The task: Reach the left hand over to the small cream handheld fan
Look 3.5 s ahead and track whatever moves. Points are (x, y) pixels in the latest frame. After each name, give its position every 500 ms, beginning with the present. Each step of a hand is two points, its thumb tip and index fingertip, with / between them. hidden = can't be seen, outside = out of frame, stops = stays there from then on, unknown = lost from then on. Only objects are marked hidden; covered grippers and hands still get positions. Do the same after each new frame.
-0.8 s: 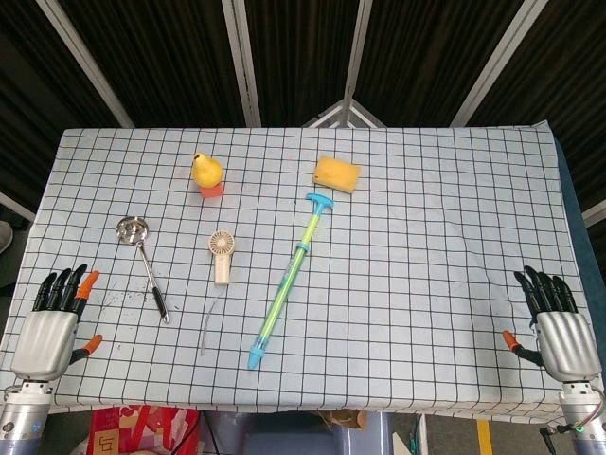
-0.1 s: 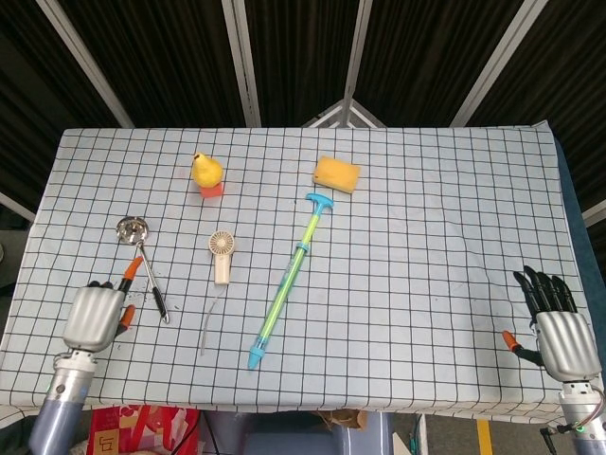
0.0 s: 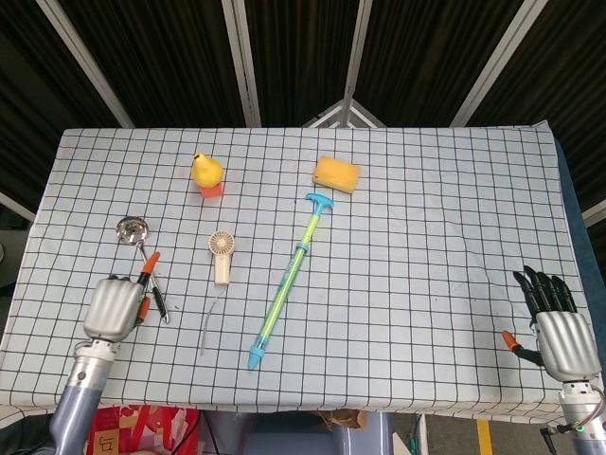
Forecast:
left robot hand: (147, 299)/(157, 253) (192, 293)/(209, 250) (201, 295)/(216, 255) (205, 295)/(219, 256) (205, 296)/(219, 257) (207, 296)/(221, 256) (206, 295)/(220, 254) (197, 285)/(207, 239)

